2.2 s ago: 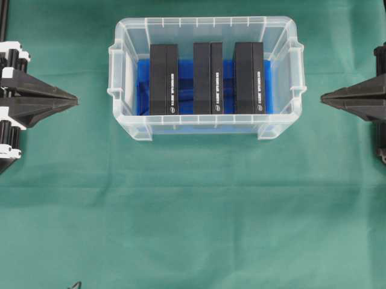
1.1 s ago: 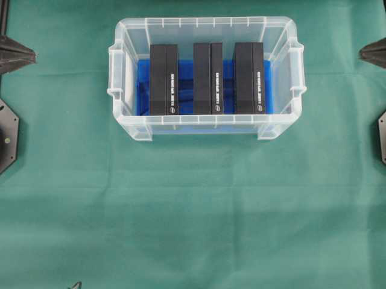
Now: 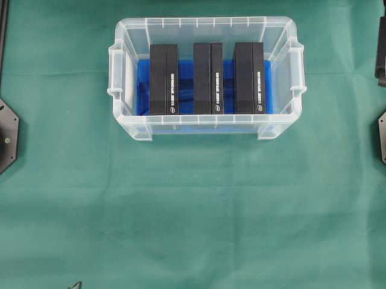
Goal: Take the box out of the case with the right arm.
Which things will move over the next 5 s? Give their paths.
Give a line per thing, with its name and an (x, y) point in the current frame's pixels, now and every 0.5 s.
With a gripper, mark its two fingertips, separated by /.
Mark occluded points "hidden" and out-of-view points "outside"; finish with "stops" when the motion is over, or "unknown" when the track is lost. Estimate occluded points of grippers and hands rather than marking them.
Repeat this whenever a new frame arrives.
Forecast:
right gripper: outside outside outside outside outside (382, 63)/(385, 39) (381, 61)/(385, 39) (350, 56)/(385, 39) (293, 56)/(351, 41) (231, 59)/(296, 45) (182, 62)/(251, 48)

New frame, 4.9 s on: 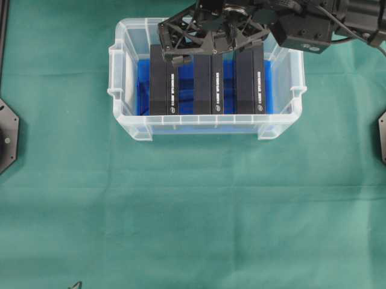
right gripper: (182, 61)/(251, 48) (182, 62)/(251, 48) (183, 64)/(252, 49) (183, 64)/(252, 49) (183, 64)/(252, 49) (182, 65)/(250, 51) (182, 73)/(247, 59) (183, 85)/(243, 74) (184, 95)/(239, 86) (186, 92)/(235, 86) (189, 87)/(230, 84)

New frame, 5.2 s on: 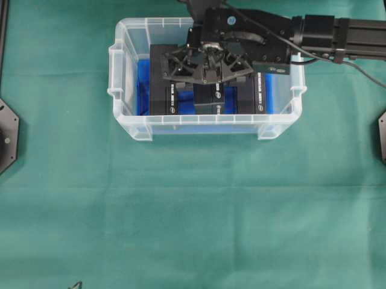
black box with white lettering: (209, 73) (211, 61) (215, 52) (216, 49) (216, 47) (216, 46) (216, 45) (217, 57) (224, 113) (230, 168) (226, 182)
right gripper: (191, 85)/(228, 82) (192, 72)/(232, 68) (194, 63)/(235, 58) (195, 60)/(236, 55) (195, 58)/(237, 53) (195, 56)/(237, 52) (195, 55)/(237, 51) (196, 68)/(238, 64) (202, 122)/(246, 120) (208, 176)/(253, 175) (204, 189)/(248, 189)

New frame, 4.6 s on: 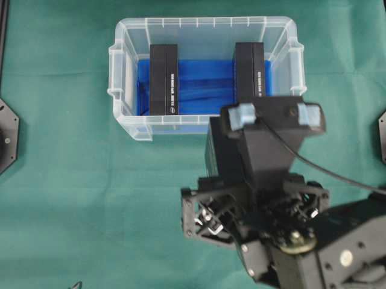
black box with white lettering: (231, 178) (224, 182) hidden hidden (216, 202) (213, 202) stops
right gripper: (209, 185)/(255, 185) (203, 190)/(246, 190) (198, 196)/(238, 196) (202, 199)/(238, 200) (200, 201)/(238, 201) (192, 200)/(244, 201) (201, 191)/(262, 190) (209, 182)/(277, 179) (225, 175)/(295, 172) (301, 176)/(365, 175) (348, 152)/(380, 151)

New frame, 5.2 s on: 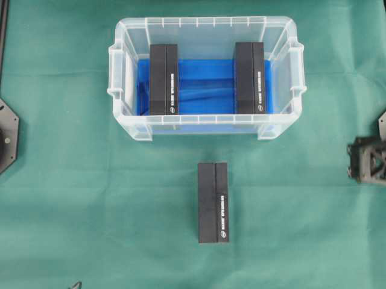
right gripper: (366, 143)/(385, 141) (363, 96)/(385, 89) (360, 81)/(385, 72) (358, 75)/(385, 65) (346, 75)/(382, 64) (283, 72)/(352, 61) (229, 73)/(296, 62) (174, 73)/(240, 64) (140, 74)/(204, 64) stops

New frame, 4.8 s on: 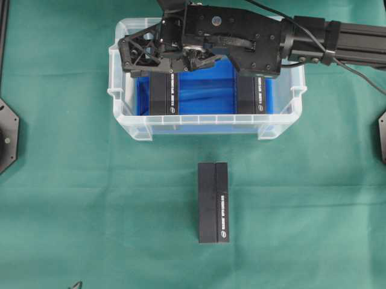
black box with white lettering: (164, 81) (164, 81) (164, 81) (164, 81) (164, 81) (164, 81) (164, 81) (165, 81) (168, 80) (169, 74) (165, 60)
right gripper: (140, 75)/(204, 65) (140, 76)/(204, 68) (139, 79)/(204, 70) (139, 81)/(203, 72) (141, 89)/(201, 80) (143, 97)/(200, 88) (143, 101)/(198, 93) (145, 102)/(195, 95) (149, 100)/(191, 95) (150, 90)/(190, 85) (145, 70)/(187, 63)

